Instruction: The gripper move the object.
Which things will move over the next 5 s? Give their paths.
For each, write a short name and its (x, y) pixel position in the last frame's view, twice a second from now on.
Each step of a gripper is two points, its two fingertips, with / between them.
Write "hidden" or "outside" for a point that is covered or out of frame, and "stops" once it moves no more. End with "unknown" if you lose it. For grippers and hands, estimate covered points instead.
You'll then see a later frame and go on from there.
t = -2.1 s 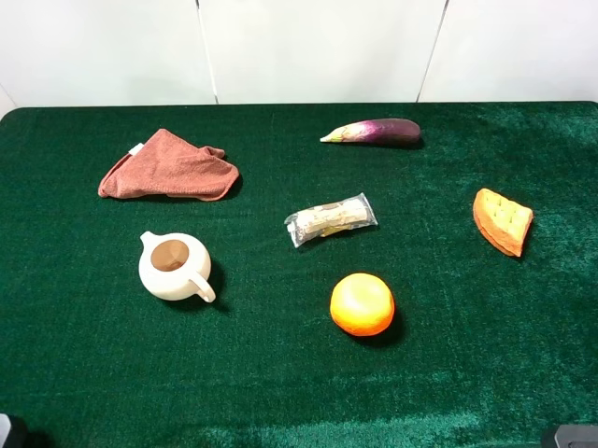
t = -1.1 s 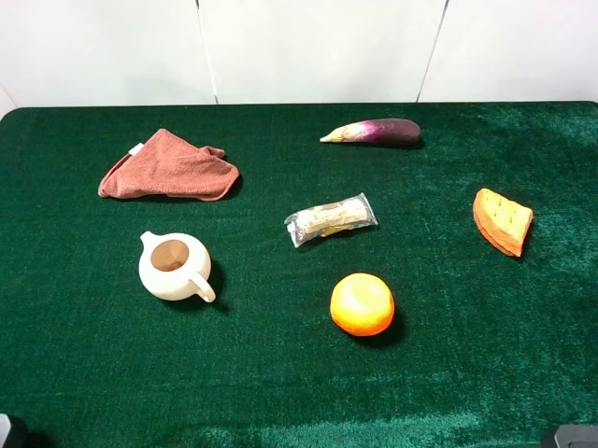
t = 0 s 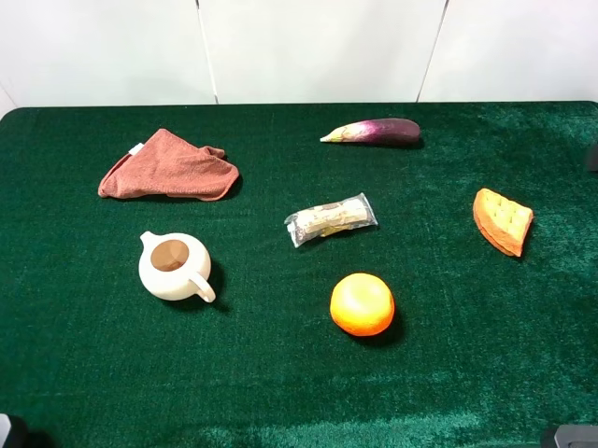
orange waffle wedge: (503, 221) (503, 221) (503, 221) (503, 221) (503, 221) (503, 221) (503, 222) (503, 222) (500, 223) (506, 214) (518, 190)
black gripper: (588, 170)/(596, 174) (552, 172)/(596, 173) (526, 181)/(592, 182) (495, 205)/(573, 205) (475, 223)/(547, 223) (472, 229)/(540, 230) (467, 232)/(533, 233) (465, 233)/(529, 233) (474, 233)/(525, 231) (480, 223)/(532, 221) (490, 200)/(545, 199)

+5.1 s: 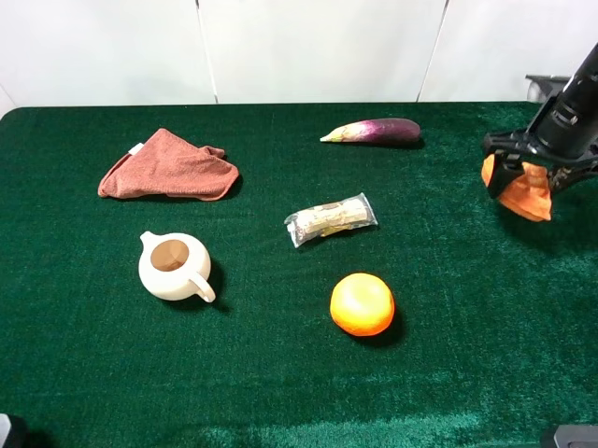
orange waffle wedge: (520, 187) (519, 147) (518, 108) (488, 109) (462, 113) (456, 127) (458, 128) (459, 133) stops
black gripper: (491, 196)/(548, 195) (490, 157)/(547, 157) (489, 119)/(546, 119) (463, 119)/(512, 120) (441, 122)/(483, 123) (436, 136)/(477, 136) (436, 135)/(482, 134) (435, 133)/(491, 131) (451, 103)/(514, 103) (466, 63)/(538, 65) outside

